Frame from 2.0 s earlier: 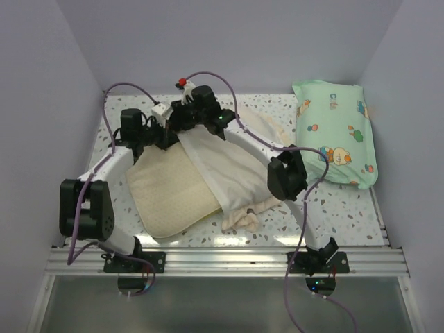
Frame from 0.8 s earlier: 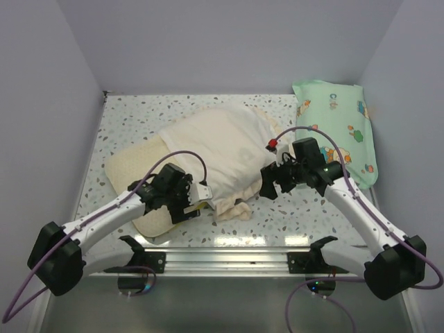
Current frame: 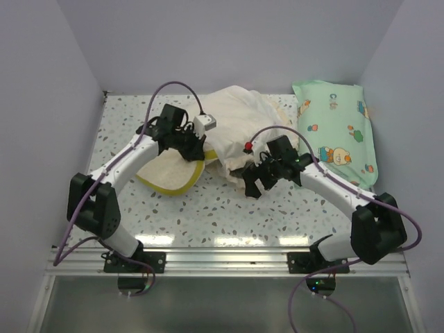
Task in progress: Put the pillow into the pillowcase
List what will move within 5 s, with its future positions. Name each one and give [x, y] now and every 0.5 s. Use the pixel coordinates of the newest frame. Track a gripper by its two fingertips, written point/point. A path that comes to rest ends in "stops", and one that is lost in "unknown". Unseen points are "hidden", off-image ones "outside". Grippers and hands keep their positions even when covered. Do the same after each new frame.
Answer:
cream pillow with yellow edge: [202, 144] [200, 139] [205, 139] [202, 152] [204, 159] [213, 162] [220, 166] [225, 169] [227, 170] [229, 167] [231, 162]
white and grey ruffled pillowcase: [245, 130] [248, 130] [243, 133] [235, 144] [234, 150] [240, 153] [246, 155] [250, 156] [252, 157] [251, 156] [248, 156]
robot's left gripper: [204, 158]/[204, 158] [208, 145]/[209, 145] [215, 138]/[215, 138] [199, 169]/[211, 181] [151, 136]/[168, 150] [148, 152]/[158, 159] [186, 168]/[186, 168] [185, 173]/[185, 173] [186, 172]/[186, 172] [193, 161]/[193, 161] [195, 140]/[195, 140]
robot's right gripper: [246, 193]/[260, 179] [244, 183]/[244, 182] [202, 199]/[202, 199] [226, 206]/[226, 195] [220, 147]/[230, 136] [211, 154]/[222, 141] [196, 149]/[207, 133] [191, 150]/[198, 137] [206, 148]/[212, 140] [193, 150]/[194, 149] [187, 151]/[187, 151]

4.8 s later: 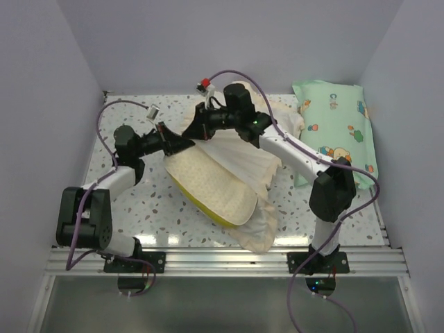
cream pillow with yellow edge: [230, 163] [234, 159] [236, 156] [235, 150] [235, 144] [235, 144] [236, 138] [238, 130] [239, 122] [238, 124] [236, 125]
white and grey ruffled pillowcase: [250, 155] [243, 158] [240, 159] [238, 156] [237, 155] [237, 155] [234, 151] [231, 147] [228, 142] [226, 144] [225, 146]
robot's left gripper: [194, 142]/[194, 142] [194, 152]/[194, 152] [191, 150]/[192, 149] [168, 152]/[179, 151] [153, 168]/[166, 168] [177, 163]/[177, 163] [176, 169]/[176, 169] [164, 167]/[164, 167] [148, 162]/[148, 162] [147, 165]/[147, 165] [152, 173]/[152, 173]
robot's right gripper: [182, 137]/[182, 137] [196, 180]/[206, 165] [190, 205]/[200, 183] [204, 183]/[205, 183] [205, 170]/[205, 169] [207, 167]/[207, 167] [188, 183]/[201, 164] [201, 155]/[203, 153] [222, 131]/[224, 129] [213, 142]/[215, 139] [208, 151]/[209, 151]

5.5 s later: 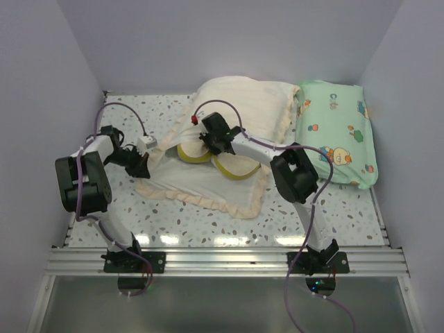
white and grey ruffled pillowcase: [224, 148] [224, 148] [224, 148] [225, 148] [225, 147] [224, 149] [226, 149] [230, 146] [230, 147] [230, 148] [229, 155]
robot's left gripper: [150, 177]/[150, 177] [146, 158]/[150, 171] [201, 158]/[199, 174] [207, 162]/[204, 176] [209, 165]/[208, 167] [202, 174]/[202, 174] [210, 195]/[210, 195] [215, 165]/[215, 165] [195, 158]/[195, 158] [198, 159]/[198, 159] [211, 159]/[211, 159]
robot's right gripper: [215, 148]/[216, 147] [212, 149]/[214, 148] [212, 150]/[213, 149] [211, 150]/[212, 149] [210, 150]/[212, 149] [206, 153]/[207, 152] [205, 153]/[207, 153] [206, 158]/[208, 158] [213, 171]/[214, 170] [220, 181]/[220, 179] [211, 192]/[212, 189]

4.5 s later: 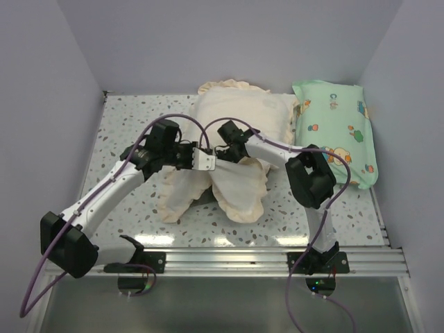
white and grey ruffled pillowcase: [230, 148] [229, 156] [227, 164] [225, 166] [225, 166] [224, 167] [211, 161] [201, 156] [203, 151] [205, 145] [206, 145]
robot's left gripper: [203, 158]/[203, 158] [210, 163]/[210, 163] [206, 186]/[206, 186] [214, 166]/[214, 169] [178, 144]/[183, 160] [180, 163]/[181, 165] [173, 114]/[179, 123] [151, 129]/[163, 136] [159, 149]/[170, 152] [131, 129]/[149, 141] [117, 168]/[131, 184]
robot's right gripper: [220, 182]/[220, 180] [212, 192]/[214, 186] [230, 166]/[235, 158] [247, 157]/[255, 150] [261, 176]/[269, 166] [256, 187]/[259, 181] [205, 197]/[206, 194] [240, 142]/[247, 136] [236, 163]/[243, 156] [250, 167]/[264, 151] [275, 205]/[287, 185]

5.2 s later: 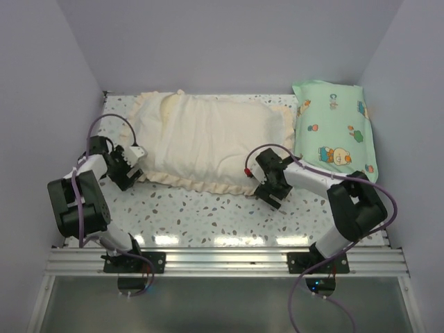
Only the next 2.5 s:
white and grey ruffled pillowcase: [207, 144] [209, 135] [206, 138] [204, 172] [198, 166] [198, 166]
robot's left gripper: [120, 168]/[133, 184] [128, 160]/[128, 160] [104, 114]/[104, 114] [97, 112]/[97, 112] [95, 82]/[118, 88] [117, 136]/[138, 141]
robot's right gripper: [277, 205]/[288, 187] [284, 170]/[285, 169] [305, 115]/[306, 115] [308, 108]/[309, 107] [286, 89]/[309, 78] [277, 157]/[298, 149]

